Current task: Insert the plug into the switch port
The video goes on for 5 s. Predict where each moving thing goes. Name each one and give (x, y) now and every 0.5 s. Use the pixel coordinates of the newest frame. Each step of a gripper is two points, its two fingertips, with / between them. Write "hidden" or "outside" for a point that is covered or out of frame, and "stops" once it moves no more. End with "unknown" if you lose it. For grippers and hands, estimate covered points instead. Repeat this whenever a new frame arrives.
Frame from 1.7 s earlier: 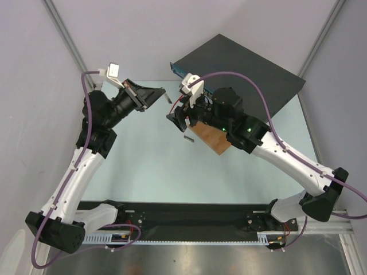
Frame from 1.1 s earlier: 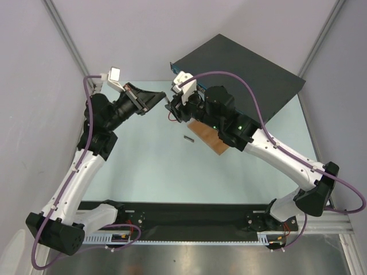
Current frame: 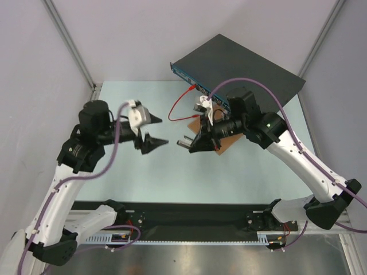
small silver transceiver plug: (184, 144) (189, 159) (189, 160) (189, 160) (189, 160) (194, 156) (203, 148) (213, 136) (218, 126) (221, 120) (221, 117)
robot's left gripper: (162, 121)/(168, 139) (180, 154)/(178, 168) (185, 154)/(183, 163) (187, 155)/(186, 161) (187, 155)/(185, 162) (187, 157)/(186, 160) (193, 156)/(193, 159) (211, 140)/(213, 142) (214, 131)/(216, 133) (218, 123)/(220, 124) (218, 121)/(220, 123)
robot's right gripper: (190, 148)/(190, 148) (195, 165)/(195, 165) (194, 164)/(194, 164) (194, 163)/(194, 163) (194, 163)/(194, 163) (194, 163)/(194, 161) (215, 112)/(223, 104) (273, 104)/(289, 109) (276, 112)/(279, 123) (264, 109)/(267, 117) (264, 111)/(266, 118)

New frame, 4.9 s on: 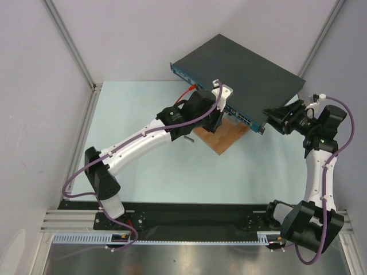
small silver transceiver plug: (221, 117) hidden hidden hidden hidden (225, 111) (225, 111) (225, 111) hidden hidden hidden
robot's left gripper: (218, 121)/(220, 123) (218, 118)/(220, 120) (219, 118)/(221, 119) (222, 115)/(224, 117) (223, 112)/(229, 115) (215, 117)/(221, 120) (218, 117)/(218, 117) (222, 114)/(222, 114) (223, 111)/(223, 111) stops

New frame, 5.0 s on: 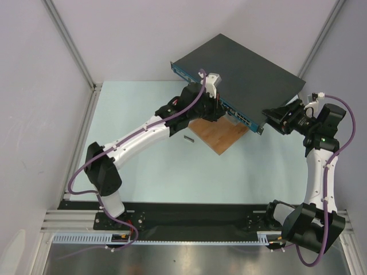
small silver transceiver plug: (189, 139) (189, 139) (189, 139) hidden hidden hidden hidden (188, 132) (188, 112) (191, 104) (192, 106)
robot's left gripper: (225, 111)/(225, 111) (197, 114)/(201, 116) (184, 137)/(187, 150) (190, 139)/(189, 152) (194, 135)/(192, 142) (192, 139)/(191, 141) (184, 155)/(184, 156) (191, 131)/(191, 131) (187, 103)/(187, 103) (191, 98)/(192, 98) (191, 96)/(193, 100)
robot's right gripper: (263, 112)/(265, 119) (263, 113)/(265, 120) (262, 113)/(268, 122) (268, 113)/(275, 121) (272, 115)/(278, 123) (274, 113)/(280, 121) (280, 109)/(288, 115) (268, 109)/(278, 108) (218, 116)/(222, 109) (190, 115)/(193, 108) (191, 110)/(191, 110)

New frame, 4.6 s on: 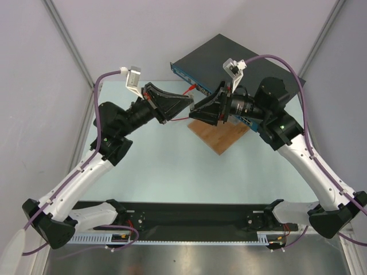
small silver transceiver plug: (192, 103) (194, 111) (196, 141) (191, 166) (190, 170) (189, 172) (193, 169) (203, 148) (209, 126) (214, 123) (220, 122)
robot's left gripper: (192, 97)/(192, 98) (189, 96)/(193, 102) (175, 120)/(176, 141) (187, 159)/(182, 171) (191, 164)/(187, 171) (190, 167)/(188, 170) (191, 170)/(189, 172) (200, 147)/(201, 150) (206, 128)/(208, 130) (212, 127)/(214, 129) (217, 126)/(219, 128)
robot's right gripper: (190, 113)/(192, 107) (192, 113)/(192, 113) (200, 148)/(200, 148) (196, 172)/(196, 172) (194, 175)/(194, 175) (195, 176)/(195, 176) (198, 166)/(197, 154) (246, 103)/(262, 92) (286, 105)/(291, 117) (272, 103)/(274, 115) (267, 107)/(268, 114)

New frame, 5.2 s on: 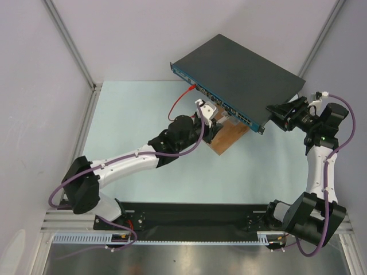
small silver transceiver plug: (222, 120) (224, 118) (225, 116) (225, 116) (226, 115) hidden hidden (230, 113) stops
robot's left gripper: (221, 123)/(223, 125) (224, 120)/(226, 121) (223, 118)/(225, 120) (222, 118)/(224, 119) (222, 118)/(224, 120) (226, 115)/(228, 116) (227, 113)/(232, 117) (216, 116)/(218, 118) (220, 120)/(221, 121) (226, 115)/(227, 116) (229, 114)/(229, 114)

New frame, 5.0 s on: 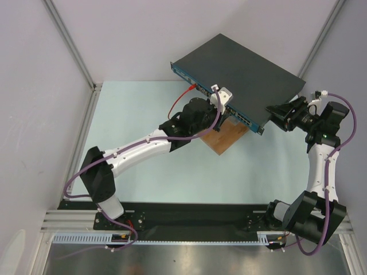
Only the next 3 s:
robot's left gripper: (229, 114)/(229, 114) (230, 115)/(230, 115) (231, 115)/(231, 115) (214, 108)/(214, 108) (164, 108)/(175, 112) (126, 123)/(144, 123) (116, 131)/(136, 132)
robot's right gripper: (267, 109)/(268, 116) (267, 109)/(268, 116) (267, 109)/(269, 116) (268, 110)/(269, 117) (272, 109)/(277, 118) (282, 113)/(291, 119) (260, 130)/(277, 128)

